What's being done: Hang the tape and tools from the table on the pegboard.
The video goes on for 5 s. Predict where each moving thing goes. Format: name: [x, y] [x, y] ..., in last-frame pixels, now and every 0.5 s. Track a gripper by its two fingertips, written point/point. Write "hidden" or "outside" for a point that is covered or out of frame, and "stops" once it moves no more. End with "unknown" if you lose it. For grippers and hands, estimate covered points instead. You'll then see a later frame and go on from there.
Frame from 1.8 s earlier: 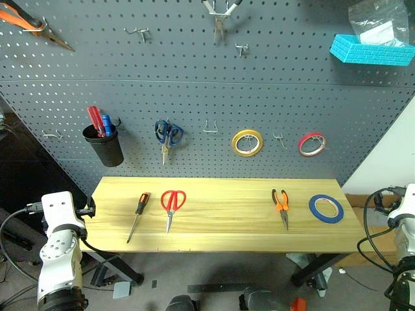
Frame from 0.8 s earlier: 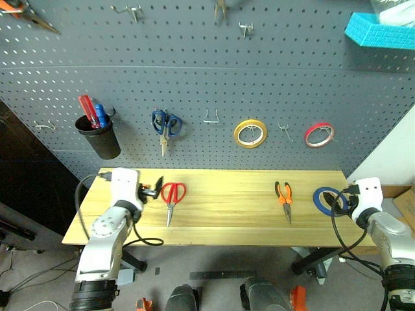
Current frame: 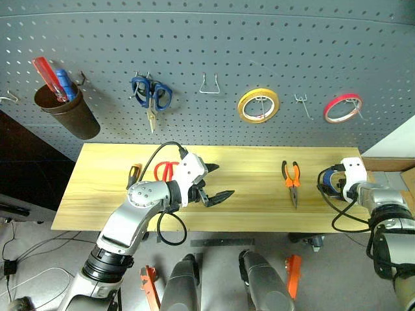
blue tape roll: [338, 182] [338, 184] [350, 161] [327, 139] [294, 117] [291, 117] [293, 114] [288, 115] [283, 113] [287, 114] [302, 120]
orange-handled pliers: [292, 183] [292, 184] [289, 182] [288, 181] [288, 181] [285, 180] [284, 179] [285, 181] [260, 183] [227, 106] [203, 48]
black and orange screwdriver: [130, 188] [132, 187] [128, 189] [127, 190] [127, 190] [124, 191] [123, 191] [123, 191] [121, 192] [122, 192] [132, 187]
left gripper: [235, 191]/[220, 167] [237, 194]/[223, 168] [248, 189]/[234, 160] [247, 180]/[232, 151] [244, 169]/[227, 142] [224, 183]/[214, 156] [222, 189]/[215, 162] [220, 187]/[211, 160] [203, 174]/[187, 152] [177, 153]/[153, 136] [174, 135]/[146, 118]
right gripper: [322, 188]/[340, 185] [328, 190]/[338, 188] [333, 178]/[341, 173] [308, 163]/[320, 155] [276, 148]/[292, 137] [272, 177]/[296, 168] [275, 177]/[293, 175] [280, 178]/[290, 177] [255, 187]/[267, 183] [223, 117]/[235, 114] [200, 65]/[213, 62]

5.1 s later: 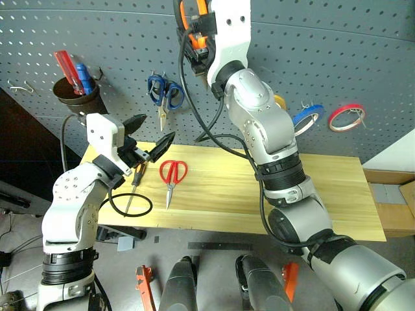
orange-handled pliers: [198, 37] [211, 41] [217, 64] [221, 79] stops
red-handled scissors: [172, 179] [172, 179] [173, 179] [174, 179] [172, 179] [172, 179] [175, 178] [176, 178] [170, 159] [166, 138] [162, 117]
left gripper: [175, 132]/[147, 115] [190, 126]/[162, 109] [191, 125]/[163, 108] [189, 132]/[162, 116] [180, 167]/[155, 159] [178, 187]/[157, 182] [178, 188]/[166, 185] [175, 186]/[168, 185] [170, 170]/[160, 168] [167, 151]/[155, 148] [164, 134]/[152, 129]
right gripper: [196, 55]/[209, 52] [205, 55]/[217, 52] [208, 75]/[224, 71] [204, 92]/[233, 87] [200, 138]/[226, 125] [193, 175]/[216, 155] [192, 188]/[212, 165] [196, 185]/[216, 161] [212, 177]/[229, 147] [216, 167]/[234, 135] [217, 157]/[236, 124]

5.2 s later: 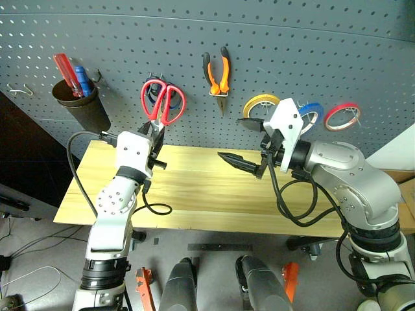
blue tape roll: [303, 121] [300, 120] [296, 119] [296, 117] [298, 115] [303, 116] [296, 116] [298, 117] [299, 117] [298, 119] [295, 126]
orange-handled pliers: [218, 80] [215, 79] [212, 79] [211, 76] [208, 74] [213, 73] [209, 74] [211, 75] [211, 77] [212, 79] [214, 88]
red-handled scissors: [161, 109] [158, 107] [153, 105] [150, 103] [146, 102] [153, 100] [147, 101] [149, 101] [150, 101] [153, 103] [157, 110]
black and orange screwdriver: [135, 186] [133, 187] [131, 187] [130, 187] [128, 187] [126, 179] [107, 127] [62, 48] [31, 37] [37, 54] [74, 82]
left gripper: [163, 126]/[150, 121] [171, 150]/[151, 145] [172, 174]/[145, 171] [148, 179]/[121, 176] [141, 178]/[126, 177] [130, 170]/[121, 170] [112, 121]/[100, 122] [68, 41]/[50, 43] [31, 18]/[12, 19] [44, 38]/[22, 37] [100, 48]/[62, 35]
right gripper: [217, 153]/[237, 120] [210, 152]/[232, 125] [200, 156]/[224, 135] [178, 170]/[202, 150] [167, 168]/[193, 144] [172, 154]/[196, 131] [170, 155]/[190, 120] [172, 149]/[189, 111] [165, 127]/[187, 91] [165, 127]/[187, 90] [185, 136]/[206, 101]

